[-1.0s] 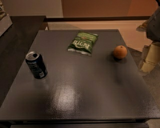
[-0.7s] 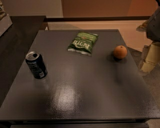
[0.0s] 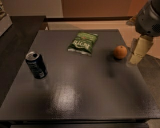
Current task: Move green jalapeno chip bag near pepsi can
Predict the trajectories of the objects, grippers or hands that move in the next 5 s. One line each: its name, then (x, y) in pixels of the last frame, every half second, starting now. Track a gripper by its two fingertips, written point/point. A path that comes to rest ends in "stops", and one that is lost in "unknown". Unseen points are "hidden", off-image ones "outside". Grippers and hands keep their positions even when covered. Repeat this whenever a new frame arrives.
robot gripper: (130, 65)/(127, 24) (117, 58)/(116, 20) (106, 52)/(106, 19) (97, 48)/(99, 19) (91, 47)/(95, 21) (87, 47)/(91, 24) (85, 48)/(90, 26) (83, 50)/(88, 29) (82, 51)/(87, 31) (82, 52)/(87, 33) (82, 51)/(86, 35)

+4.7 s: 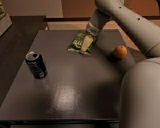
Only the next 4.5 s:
green jalapeno chip bag: (83, 43) (81, 43) (79, 43) (76, 43) (73, 45) (68, 52) (64, 57) (63, 60) (62, 62) (62, 63)
robot gripper: (82, 53)/(87, 33) (82, 51)/(85, 36) (81, 49)/(83, 39) (79, 48)/(81, 41) (76, 50)/(78, 43) (72, 56)/(73, 49) (69, 61)/(69, 53) (67, 64)/(68, 55) (67, 65)/(67, 56) (67, 66)/(66, 56)

